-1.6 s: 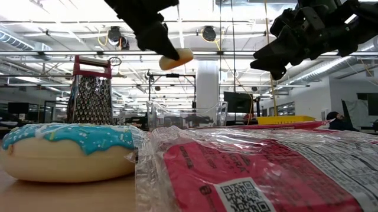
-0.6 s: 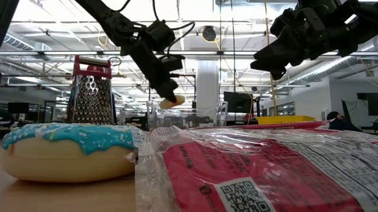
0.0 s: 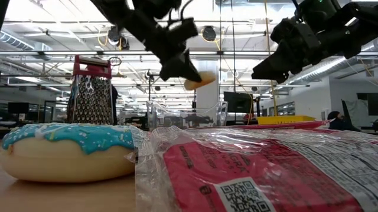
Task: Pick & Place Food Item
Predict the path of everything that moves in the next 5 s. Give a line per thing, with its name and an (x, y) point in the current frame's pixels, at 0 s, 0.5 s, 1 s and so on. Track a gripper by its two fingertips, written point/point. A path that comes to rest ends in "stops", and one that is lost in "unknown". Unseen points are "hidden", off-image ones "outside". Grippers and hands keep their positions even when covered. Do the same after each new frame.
white frosted donut: (200, 81) (199, 69) (198, 57) (197, 56) (197, 57) (205, 51) (226, 57) (270, 92) (280, 111) (282, 113) (285, 116)
robot's left gripper: (201, 79)/(201, 80) (198, 54)/(198, 57) (198, 53)/(198, 55) (196, 58)/(195, 60) (198, 57)/(199, 59) (204, 41)/(210, 46) (201, 28)/(210, 29) (207, 43)/(214, 41) (207, 47)/(215, 44) stops
robot's right gripper: (254, 70)/(252, 76) (238, 50)/(237, 63) (212, 29)/(210, 54) (203, 42)/(202, 59) (203, 47)/(203, 49) (205, 49)/(205, 50) (230, 48)/(230, 49) (271, 83)/(271, 83) (281, 105)/(281, 105) (282, 108)/(283, 109) (283, 110)/(286, 112)

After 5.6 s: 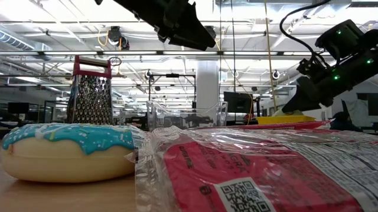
blue frosted donut: (72, 153) (72, 153) (72, 153) (72, 153) (72, 153) (72, 153) (72, 153) (72, 154) (83, 134) (106, 106) (169, 68)
robot's left gripper: (207, 47)/(214, 44) (207, 47)/(215, 44) (207, 47)/(215, 44) (207, 47)/(215, 44) (206, 48)/(215, 44) (194, 62)/(198, 48) (126, 82)/(113, 59) (106, 146)/(92, 138) (103, 157)/(89, 156) (118, 104)/(117, 102) (183, 52)/(184, 51)
robot's right gripper: (284, 110)/(288, 111) (286, 109)/(291, 108) (283, 108)/(288, 109) (288, 122)/(293, 123) (277, 106)/(282, 108) (278, 37)/(271, 47) (285, 25)/(275, 36) (285, 26)/(275, 37) (284, 29)/(275, 40) (284, 30)/(275, 41) (270, 51)/(265, 61)

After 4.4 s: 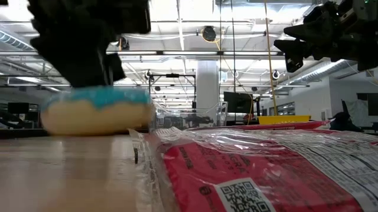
blue frosted donut: (97, 111) (160, 73) (214, 44) (229, 56) (225, 64) (224, 71) (224, 75) (228, 71) (236, 67) (254, 85) (271, 99)
robot's left gripper: (114, 116)/(111, 113) (176, 55)/(177, 54) (209, 43)/(212, 42) (223, 57)/(225, 57) (220, 63)/(222, 63) (219, 70)/(221, 70) (218, 73)/(220, 73) (217, 68)/(223, 69) (209, 39)/(221, 37) (200, 58)/(213, 56) (200, 64)/(212, 62)
robot's right gripper: (284, 30)/(275, 41) (272, 46)/(267, 56) (263, 43)/(259, 55) (256, 40)/(249, 58) (239, 48)/(236, 67) (230, 58)/(229, 73) (231, 61)/(230, 68) (231, 63)/(231, 66) (245, 54)/(244, 57) (269, 89)/(269, 91) (275, 94)/(275, 96)

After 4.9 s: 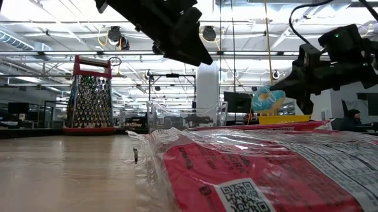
blue frosted donut: (268, 100) (280, 95) (292, 91) (287, 109) (286, 114) (288, 116) (289, 118) stops
robot's left gripper: (200, 63)/(212, 61) (200, 64)/(211, 62) (200, 65)/(211, 63) (199, 66)/(211, 64) (199, 66)/(211, 64) (199, 66)/(211, 63) (199, 66)/(211, 63) (196, 63)/(202, 56) (41, 82)/outside outside outside
robot's right gripper: (275, 96)/(275, 99) (272, 76)/(272, 77) (292, 83)/(292, 83) (285, 101)/(286, 102) (286, 107)/(287, 108) (285, 107)/(288, 110) (278, 98)/(281, 100) (269, 73)/(269, 79) stops

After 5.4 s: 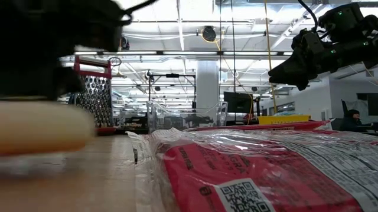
chocolate frosted donut: (30, 125) (149, 68) (184, 56) (213, 47) (220, 56) (225, 63) (224, 65) (222, 63) (227, 67) (260, 79) (274, 93)
robot's left gripper: (30, 140)/(22, 137) (150, 69)/(150, 68) (189, 55)/(191, 55) (206, 49)/(209, 47) (222, 59)/(225, 58) (218, 60)/(221, 60) (216, 63)/(219, 63) (216, 58)/(219, 58) (212, 26)/(227, 22) (204, 23)/(220, 17) (206, 36)/(221, 28)
robot's right gripper: (269, 73)/(269, 79) (270, 73)/(269, 79) (269, 70)/(269, 78) (266, 62)/(265, 70) (259, 53)/(255, 62) (243, 47)/(240, 65) (228, 47)/(226, 64) (227, 58)/(227, 64) (228, 63)/(228, 65) (265, 74)/(264, 75) (286, 99)/(286, 99)

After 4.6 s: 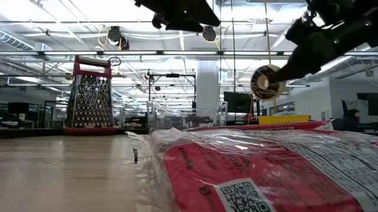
chocolate frosted donut: (268, 82) (276, 95) (283, 108) (286, 115) stops
yellow plastic basket: (284, 123) (288, 123) (292, 124) (293, 124) (292, 124) stops
robot's left gripper: (203, 28)/(219, 22) (205, 38)/(220, 30) (205, 39)/(220, 31) (205, 39)/(220, 31) (205, 39)/(220, 31) (205, 39)/(220, 31) (205, 39)/(220, 31) (210, 40)/(223, 29) (186, 77)/(182, 73) (177, 127)/(168, 137) (182, 139)/(175, 147)
robot's right gripper: (271, 79)/(271, 80) (289, 104)/(288, 104) (292, 109)/(291, 109) (294, 119)/(294, 119) (293, 118)/(293, 119) (287, 109)/(289, 111) (285, 99)/(287, 102) (273, 64)/(274, 71) (277, 33)/(272, 44) (277, 36)/(272, 46) (277, 38)/(272, 48)

